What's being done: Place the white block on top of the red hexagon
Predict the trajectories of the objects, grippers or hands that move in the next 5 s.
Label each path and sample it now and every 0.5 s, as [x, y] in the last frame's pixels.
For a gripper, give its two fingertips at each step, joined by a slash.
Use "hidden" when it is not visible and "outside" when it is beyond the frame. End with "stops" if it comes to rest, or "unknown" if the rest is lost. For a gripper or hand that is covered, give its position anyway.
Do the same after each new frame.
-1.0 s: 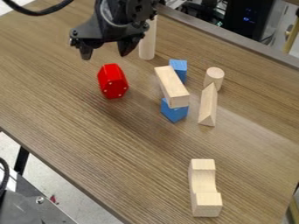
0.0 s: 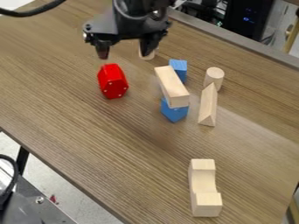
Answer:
pale wooden rectangular block: [172, 87] [172, 87] [172, 87] [172, 87] [174, 87] [157, 72] [140, 58] [131, 54] [129, 57] [117, 58] [113, 56]
blue cube: [174, 107] [174, 107] [174, 107] [174, 107] [174, 107] [176, 105] [177, 102] stops
black robot gripper: [104, 58]/[144, 56] [133, 70]/[174, 70] [156, 80]/[195, 80] [159, 93]/[197, 93] [165, 103]/[199, 103] [151, 93]/[181, 91] [138, 83]/[164, 78] [128, 79]/[153, 74] [121, 77]/[146, 74] [109, 79]/[134, 76] [105, 76]/[131, 73]

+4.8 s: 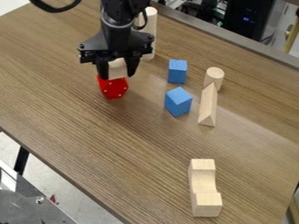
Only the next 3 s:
pale wooden rectangular block: [113, 58] [113, 54] [111, 60] [110, 64] [113, 65] [116, 64] [116, 64]
black robot gripper: [105, 79]/[130, 76] [104, 74]/[131, 71] [101, 80]/[127, 77] [100, 85]/[126, 82] [103, 86]/[129, 84] [104, 85]/[133, 83] [102, 87]/[137, 85]

